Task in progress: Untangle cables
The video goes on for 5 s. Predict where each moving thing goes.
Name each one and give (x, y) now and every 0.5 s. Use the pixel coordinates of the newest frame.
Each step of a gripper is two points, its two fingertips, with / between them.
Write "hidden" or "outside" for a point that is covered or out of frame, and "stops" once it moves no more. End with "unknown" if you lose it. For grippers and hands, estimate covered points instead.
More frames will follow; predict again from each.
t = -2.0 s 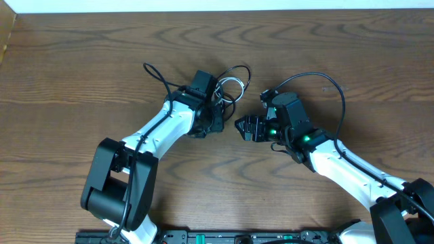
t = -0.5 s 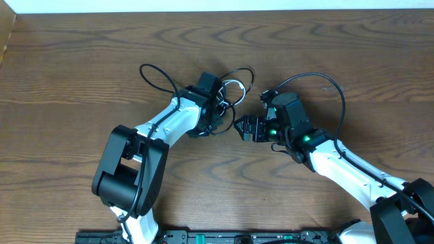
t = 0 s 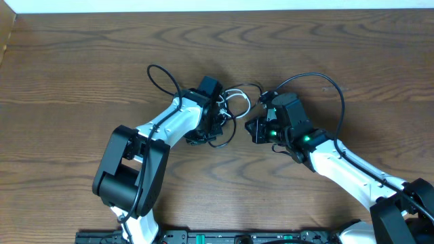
white cable: (232, 105) (236, 130) (236, 135) (234, 136) (230, 137) (229, 136) (232, 137) (240, 143) (250, 151) (250, 159) (251, 167)
long black cable: (235, 107) (232, 131) (232, 134) (232, 134) (232, 134) (232, 134) (233, 136) (242, 143) (254, 152) (254, 162) (255, 172)
short black cable: (221, 127) (226, 143) (227, 147) (227, 147) (227, 147) (227, 147) (228, 148) (233, 152) (239, 157) (238, 164) (237, 172)
robot's left gripper: (209, 141)/(211, 140) (216, 163)/(219, 163) (212, 162)/(220, 162) (204, 143)/(222, 143) (201, 138)/(219, 138) (199, 131)/(214, 131) (209, 137)/(211, 137) (216, 130)/(217, 130) (233, 139)/(234, 139) (242, 149)/(242, 150) (244, 150)/(244, 151)
robot's right gripper: (246, 125)/(249, 125) (262, 125)/(267, 126) (252, 124)/(277, 126) (248, 126)/(275, 127) (244, 138)/(265, 136) (245, 142)/(265, 139) (246, 142)/(269, 139) (281, 125)/(305, 123) (294, 119)/(316, 117) (277, 135)/(285, 133) (259, 150)/(265, 147)

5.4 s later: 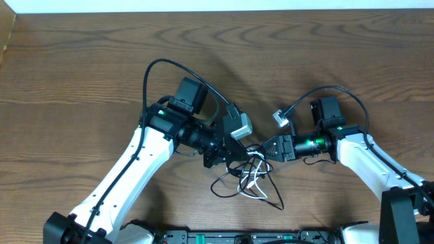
white cable: (252, 174) (252, 174) (256, 176) (262, 173) (260, 165) (250, 158) (239, 151) (226, 141) (220, 133) (228, 135) (231, 136)
long black cable: (255, 179) (255, 180) (258, 181) (267, 176) (273, 167) (276, 162) (278, 157) (274, 150) (267, 142) (270, 139) (271, 138)
short black cable: (237, 177) (236, 178) (240, 179) (249, 177) (248, 169) (236, 163) (223, 156) (213, 150) (213, 148) (220, 149) (223, 149)
robot's left gripper: (249, 156)/(249, 157) (249, 155)/(249, 156) (250, 156)/(250, 157) (247, 161)/(247, 162) (245, 161)/(246, 162) (236, 157)/(236, 159) (224, 146)/(225, 147) (208, 126)/(208, 127) (214, 121)/(214, 121) (225, 124)/(226, 125) (228, 127)/(228, 127)
robot's right gripper: (255, 152)/(261, 153) (253, 156)/(259, 158) (246, 153)/(253, 155) (276, 152)/(276, 152) (320, 145)/(320, 145) (362, 152)/(362, 152) (388, 170)/(388, 170) (384, 166)/(384, 166) (365, 140)/(365, 140) (323, 116)/(333, 121) (287, 124)/(289, 115)

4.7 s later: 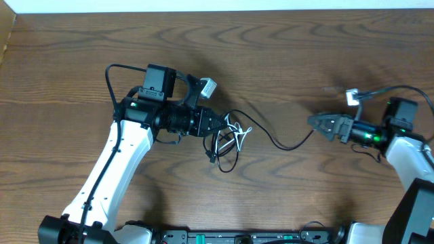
white cable: (231, 136) (244, 152) (263, 176) (263, 175) (262, 176) (262, 176) (262, 176) (263, 176) (268, 170) (279, 167) (298, 164)
long black cable: (271, 138) (279, 147) (291, 162) (290, 163) (291, 163) (293, 164) (296, 164) (299, 163) (303, 163) (311, 167) (314, 173)
short black cable: (223, 149) (232, 162) (244, 180) (241, 177) (240, 177) (239, 177) (240, 178) (241, 178) (244, 175) (243, 176) (240, 178)
robot's left gripper: (226, 124)/(226, 124) (237, 144)/(237, 145) (252, 171)/(252, 172) (251, 168)/(251, 169) (249, 166)/(249, 168) stops
robot's right gripper: (307, 118)/(314, 116) (286, 124)/(288, 115) (288, 119)/(299, 119) (268, 155)/(279, 156) (269, 161)/(280, 169) (272, 166)/(279, 175) (269, 167)/(275, 176) (274, 169)/(274, 169) (308, 163)/(308, 163) (342, 163)/(342, 163) (364, 170)/(364, 170)

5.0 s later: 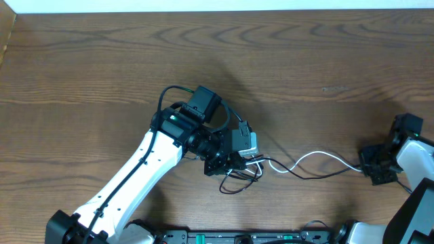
white cable: (298, 164) (294, 166) (261, 166) (268, 169) (267, 169) (267, 169) (266, 172) (265, 174) (260, 178) stops
short black cable: (240, 178) (240, 177) (243, 179) (248, 179) (248, 179) (247, 179) (246, 180) (244, 182) (240, 184) (238, 187) (237, 188)
robot's left gripper: (247, 166)/(247, 167) (246, 166)/(246, 167) (253, 168)/(253, 169) (258, 165)/(258, 167) stops
robot's right gripper: (364, 170)/(364, 170) (372, 164)/(374, 167) (330, 131)/(345, 144) (290, 132)/(304, 139) (252, 121)/(266, 124) (246, 143)/(257, 149) (249, 152)/(260, 158) (248, 158)/(260, 169) (245, 161)/(255, 174) (243, 165)/(250, 175) (244, 170)/(247, 175)

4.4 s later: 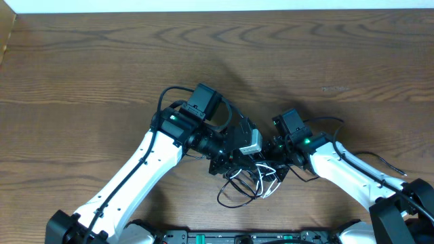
white cable: (260, 179) (258, 180) (256, 181) (257, 185) (261, 184) (279, 180) (289, 177) (290, 178) (271, 171) (253, 164) (240, 160)
long black cable: (309, 170) (308, 170) (307, 171) (307, 173) (308, 172) (314, 170) (315, 173) (312, 176) (305, 165) (298, 155) (293, 147)
short black cable: (239, 186) (237, 187) (236, 188) (234, 192) (243, 190) (263, 181) (268, 178) (264, 176) (262, 164) (260, 153) (258, 144)
robot's left gripper: (257, 166)/(257, 167) (257, 166)/(257, 167) (257, 166)/(257, 167) (257, 166)/(257, 167) (257, 166)/(257, 167) (254, 167)/(254, 168) (252, 168)/(252, 169) (252, 168)/(252, 169) (257, 156)/(258, 157) (248, 136)/(249, 137) (249, 132)/(250, 132)
robot's right gripper: (244, 165)/(250, 174) (243, 169)/(248, 177) (245, 172)/(246, 174) (234, 171)/(242, 184) (245, 175)/(245, 175) (287, 168)/(287, 168) (332, 163)/(332, 163) (348, 165)/(348, 165) (341, 145)/(349, 158) (327, 134)/(339, 145) (301, 136)/(310, 132)

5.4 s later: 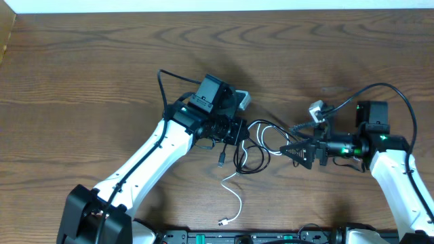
white cable: (248, 163) (245, 162) (239, 163) (227, 154) (205, 133) (197, 127) (196, 129) (194, 126) stops
long black cable: (292, 148) (289, 146) (293, 148) (278, 135) (242, 119) (234, 118) (232, 119) stops
short black cable: (257, 147) (254, 146) (248, 146) (238, 136) (221, 120) (211, 116) (209, 119) stops
robot's left gripper: (248, 134)/(249, 134) (244, 131)/(245, 131) (237, 134)/(238, 134) (213, 129)/(214, 129) (174, 111)/(175, 110) (166, 114)/(167, 113) (162, 125)/(163, 124) (162, 127)/(163, 127) stops
robot's right gripper: (281, 148)/(290, 131) (258, 148)/(267, 143) (246, 157)/(265, 157) (254, 151)/(282, 156) (254, 150)/(284, 156) (254, 150)/(284, 156) (254, 150)/(284, 156) (263, 148)/(269, 149) (226, 120)/(226, 120) (213, 133)/(214, 133) (219, 134)/(219, 134)

